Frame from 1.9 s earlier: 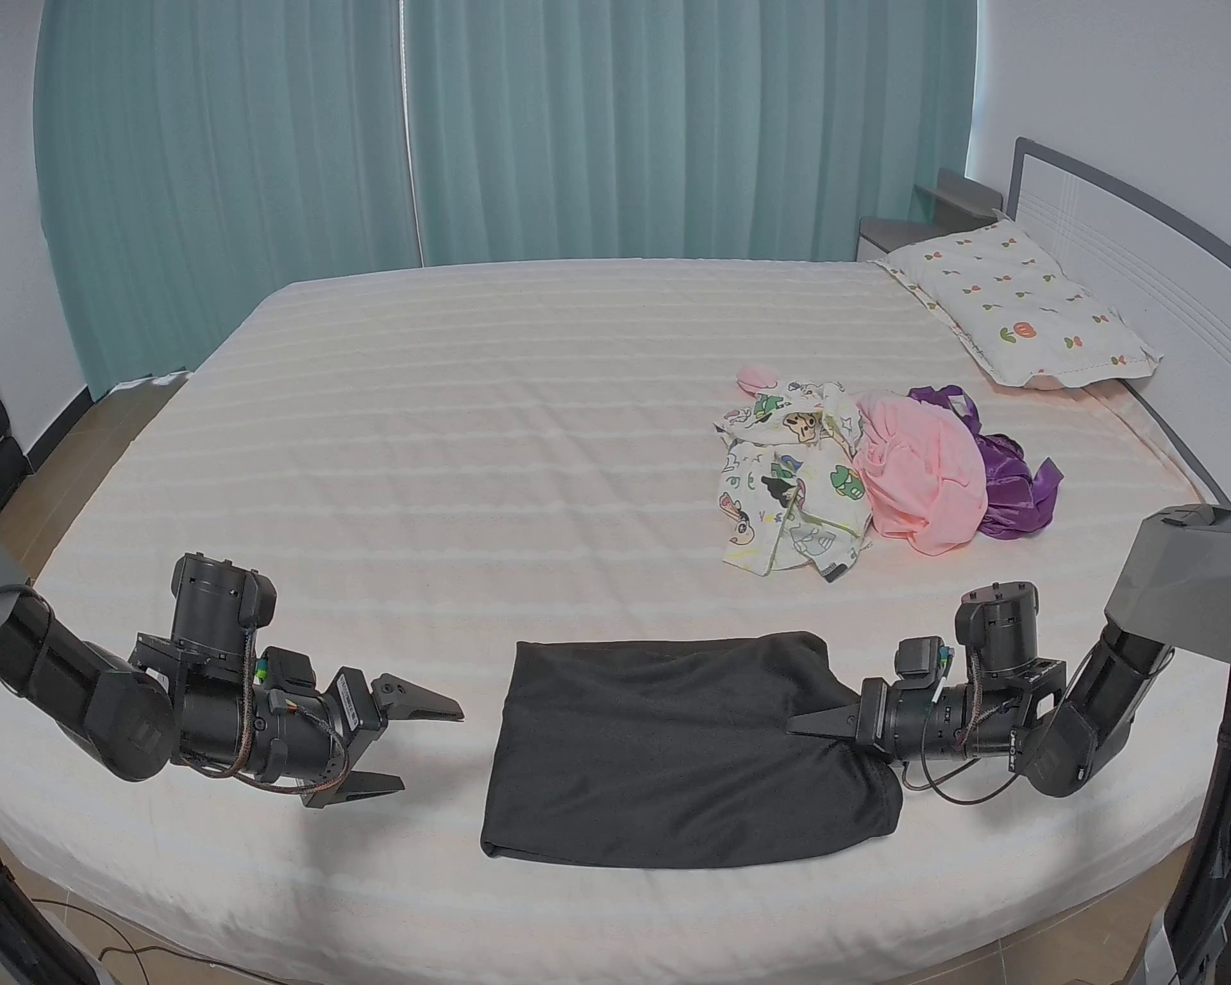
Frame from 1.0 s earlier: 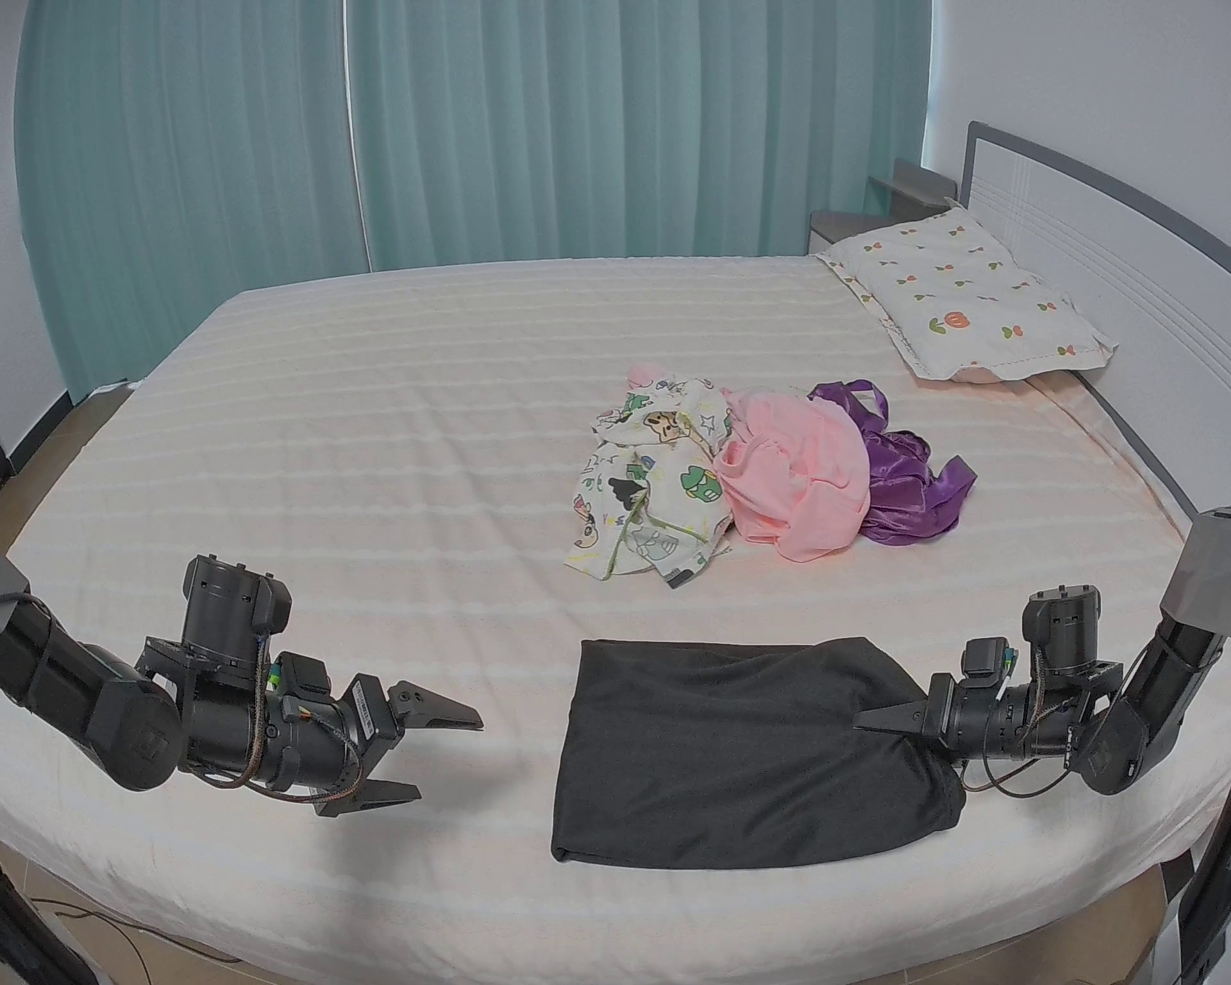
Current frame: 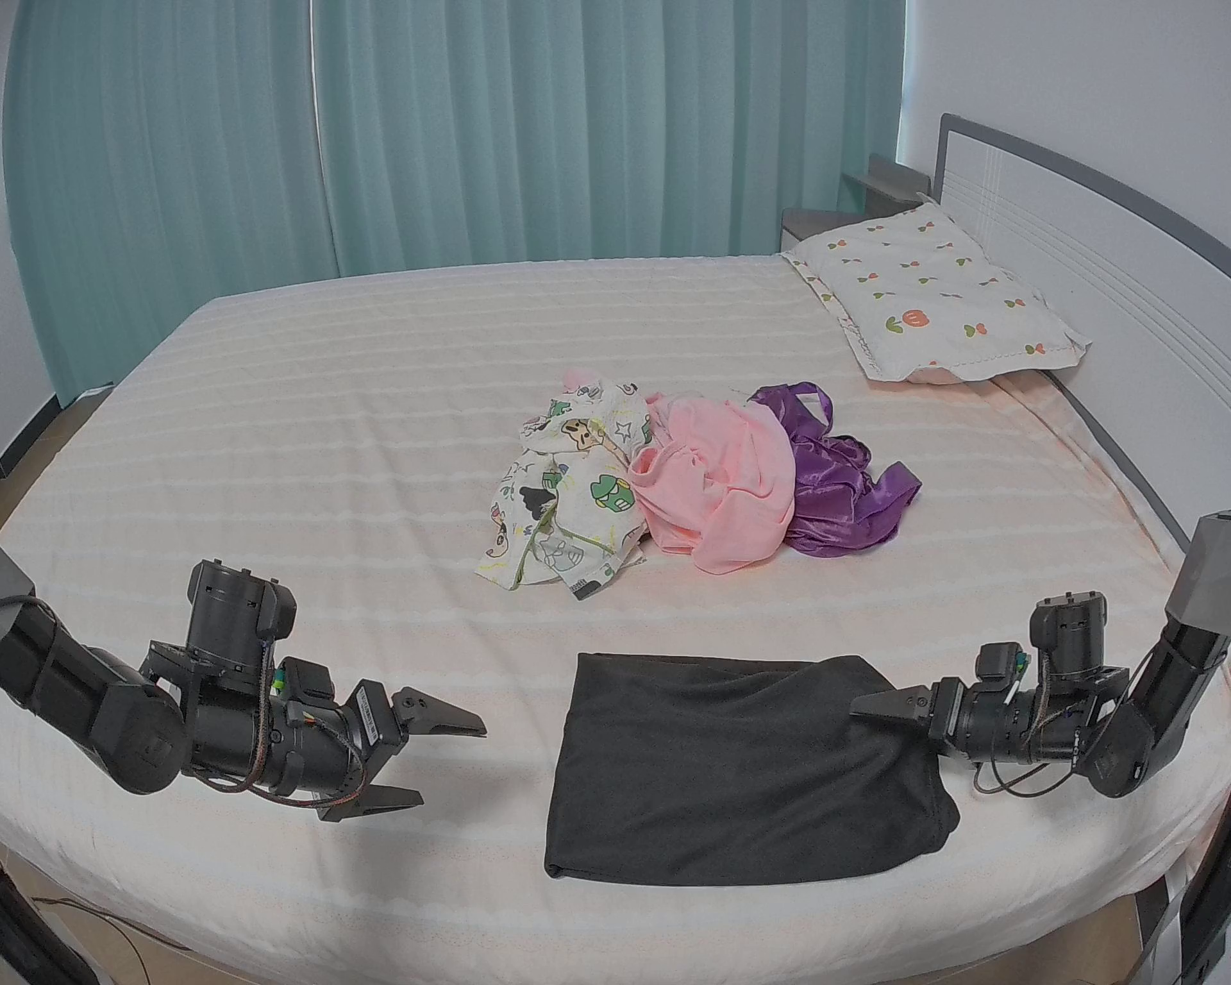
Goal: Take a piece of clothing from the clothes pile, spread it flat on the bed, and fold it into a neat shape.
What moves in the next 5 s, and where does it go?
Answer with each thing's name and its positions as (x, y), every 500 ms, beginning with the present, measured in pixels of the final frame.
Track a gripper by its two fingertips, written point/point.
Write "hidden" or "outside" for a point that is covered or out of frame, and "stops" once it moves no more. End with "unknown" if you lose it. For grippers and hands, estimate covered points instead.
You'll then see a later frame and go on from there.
robot's right gripper: (860, 698)/(903, 730) (893, 664)/(928, 715) (909, 666)/(912, 671) (913, 662)/(932, 705) (891, 675)/(899, 701) (914, 666)/(916, 670) (915, 651)/(942, 713) (916, 758)/(957, 786) (916, 824)/(919, 824) (943, 822)/(946, 823) (952, 818)/(967, 821)

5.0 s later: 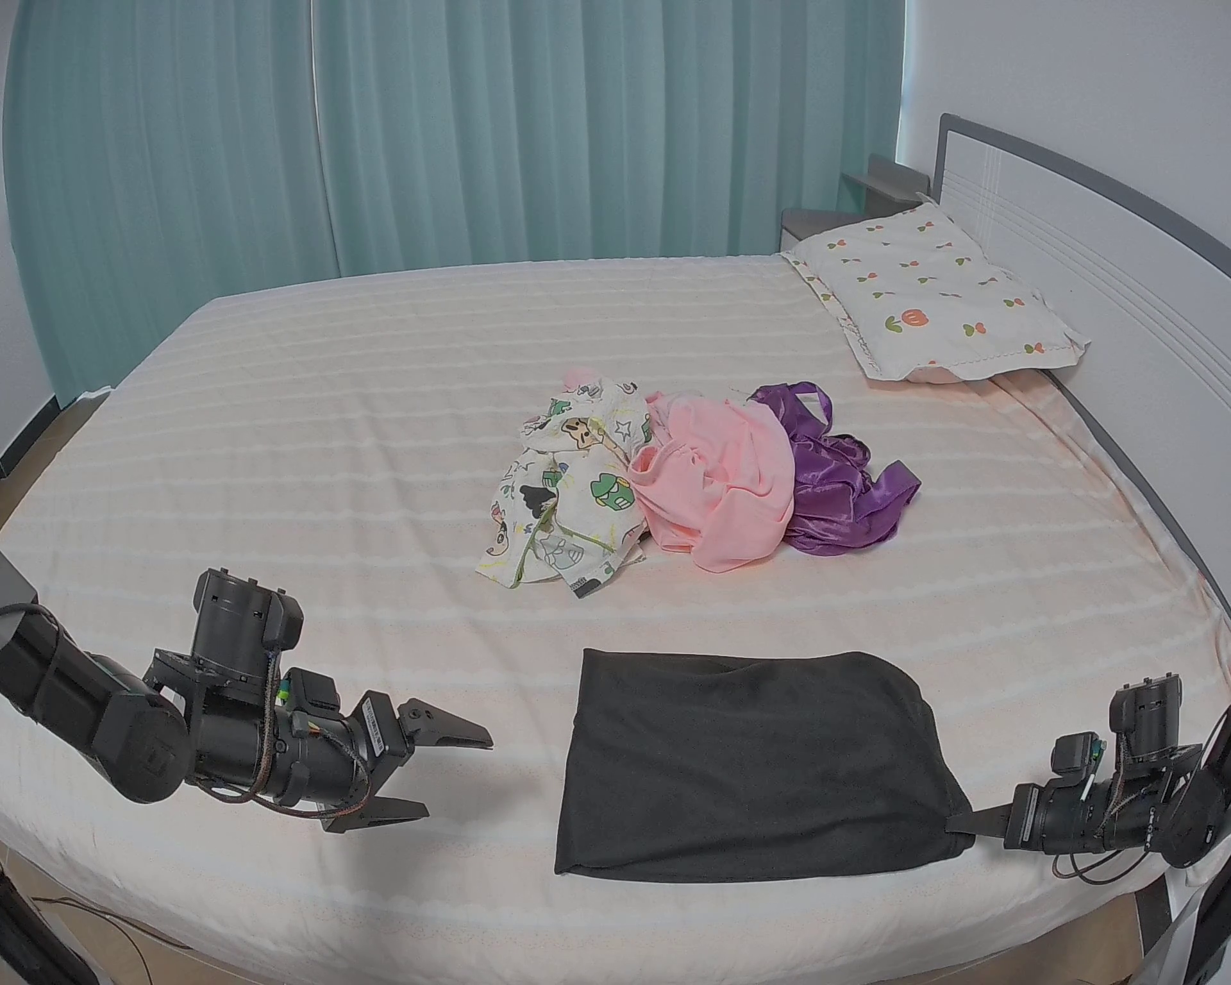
robot's left gripper: (427, 810)/(491, 742) (375, 760)/(439, 689) (182, 713)/(226, 656) (11, 742)/(45, 731) outside (9, 798)/(89, 822) (56, 820)/(144, 866) stops
robot's right gripper: (952, 818)/(967, 821) (983, 747)/(1027, 761) (1078, 678)/(1115, 686) (1126, 816)/(1157, 787) (1147, 859)/(1198, 797) (1152, 840)/(1211, 784) (1158, 831)/(1218, 779) (1157, 833)/(1215, 781) (1172, 814)/outside (1157, 829)/(1222, 787) (1157, 829)/(1222, 787)

